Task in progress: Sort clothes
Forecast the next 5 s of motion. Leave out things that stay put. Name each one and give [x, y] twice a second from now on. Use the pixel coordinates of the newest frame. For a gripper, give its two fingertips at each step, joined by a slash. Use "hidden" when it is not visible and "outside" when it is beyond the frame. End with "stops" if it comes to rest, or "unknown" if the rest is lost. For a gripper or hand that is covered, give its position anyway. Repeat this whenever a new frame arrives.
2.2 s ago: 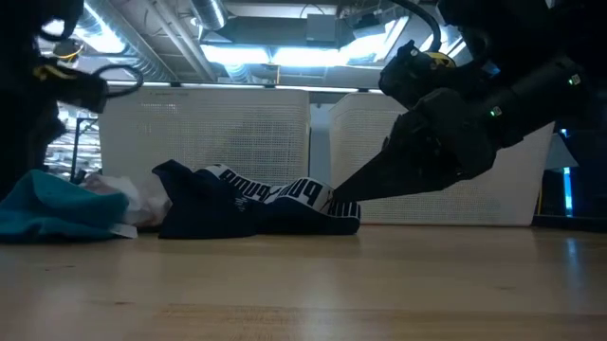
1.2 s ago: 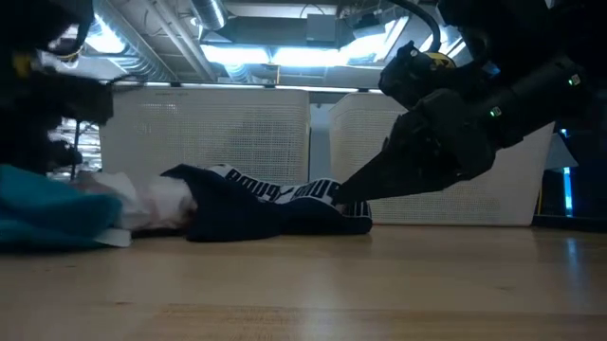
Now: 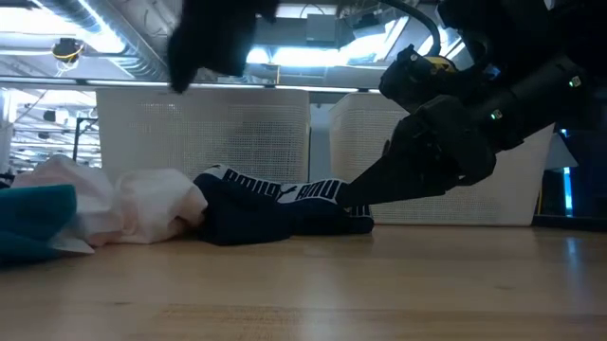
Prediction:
black garment: [218, 24] [232, 52] hidden hidden hidden hidden hidden hidden hidden hidden hidden
pale pink cloth: [112, 202] [112, 202] [112, 202] [112, 202] [112, 202] [112, 202] [113, 204] [114, 206] [140, 209] [190, 174] [236, 127]
robot's left gripper: outside [224, 19]/[225, 19] [221, 70]/[222, 71] [214, 123]/[216, 124] [217, 84]/[224, 84] [202, 38]/[193, 23] [136, 112]/[109, 95] [103, 191]/[69, 187] [110, 239]/[96, 242] [148, 179]/[146, 179] [223, 62]/[222, 62]
robot's right gripper: [340, 199]/[343, 199] [340, 200]/[343, 199] [344, 207]/[346, 204] [344, 208]/[347, 205] [347, 211]/[348, 208] [346, 211]/[348, 208] [345, 209]/[348, 206] [345, 209]/[348, 205] [345, 209]/[348, 205] [342, 203]/[345, 201] [326, 97]/[326, 111]

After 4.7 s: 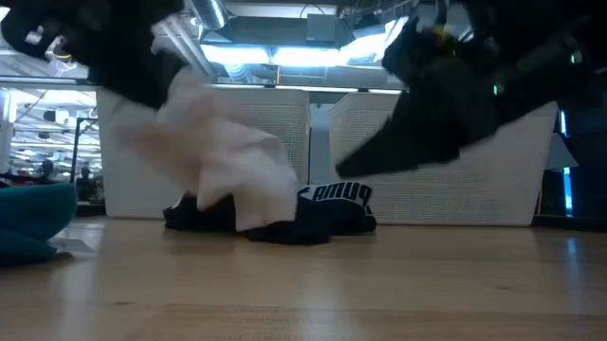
pale pink cloth: [216, 152] [250, 111] [269, 87] [260, 91] [260, 92] [300, 43] [368, 28] [397, 83] hidden hidden hidden
robot's left gripper: [183, 126]/[182, 126] [239, 56]/[239, 55] [255, 42]/[255, 41] [254, 46]/[254, 44] [254, 39]/[253, 35] [201, 58]/[196, 48] [191, 94]/[185, 86] stops
robot's right gripper: [340, 172]/[342, 176] [303, 52]/[306, 67] [272, 41]/[281, 53] [247, 47]/[255, 56] [252, 57]/[253, 58] [281, 25]/[282, 26] outside [399, 78]/[400, 78] [407, 140]/[409, 139] [397, 120]/[410, 121] [373, 49]/[383, 64]

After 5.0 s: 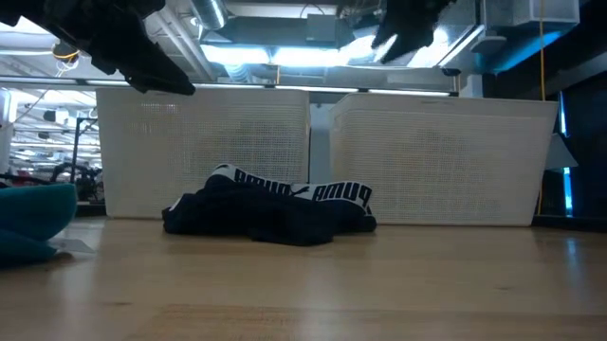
navy Puma boxer briefs: [271, 208] [271, 208] [271, 208] [271, 209] [282, 202] [346, 162] [326, 88] [359, 51] hidden hidden hidden
robot's left gripper: [193, 91]/[187, 83] [194, 90]/[188, 82] [196, 87]/[190, 78] [197, 107]/[192, 101] [205, 106]/[199, 100] stops
robot's right gripper: [373, 49]/[383, 64] [346, 42]/[346, 64] [296, 147]/[308, 149] [301, 215]/[312, 209] [307, 202]/[307, 201] [324, 80]/[324, 80] outside outside outside [374, 98]/[374, 98] [369, 130]/[377, 129]

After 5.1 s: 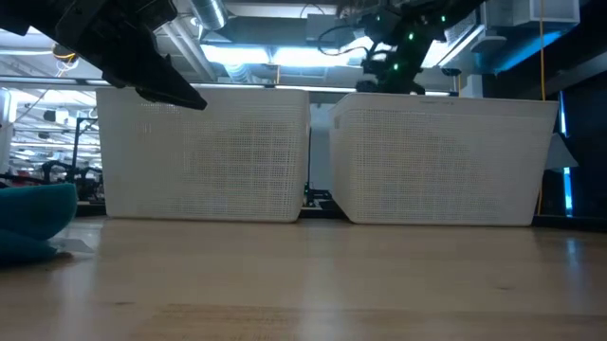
teal cloth: [14, 224] [14, 224] [14, 224] [14, 224] [14, 224] [31, 208] [58, 181] [151, 104] [316, 17] [387, 46] hidden
robot's left gripper: [204, 106]/[198, 100] [203, 107]/[197, 102] [199, 113]/[193, 108] [198, 115]/[193, 110] [198, 116]/[194, 109] [196, 118]/[194, 109] [196, 118]/[194, 109] [186, 132]/[183, 125] stops
robot's right gripper: [369, 125]/[381, 124] [352, 64]/[366, 73] [310, 47]/[312, 66] [245, 130]/[245, 144] [106, 109]/[124, 132] [34, 216]/[78, 218] [84, 228]/[89, 227] [210, 67]/[211, 68] outside [408, 44]/[410, 44] [431, 99]/[441, 96]

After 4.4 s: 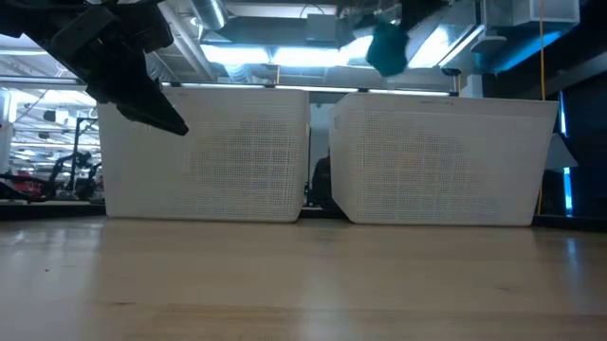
robot's left gripper: [186, 132]/[182, 126] [186, 131]/[182, 126] [187, 123]/[181, 116] [186, 70]/[178, 60] [161, 95]/[151, 86] [150, 105]/[145, 101] [134, 72]/[134, 72] [154, 81]/[154, 81] stops
robot's right gripper: [398, 33]/[399, 33] [431, 89]/[438, 87] [408, 68]/[426, 70] [361, 42]/[361, 43] [402, 68]/[401, 70] [444, 87]/[443, 89] [481, 62]/[479, 64] [471, 75]/[470, 76] [485, 79]/[484, 80] [478, 94]/[478, 95] [479, 95]/[478, 96]

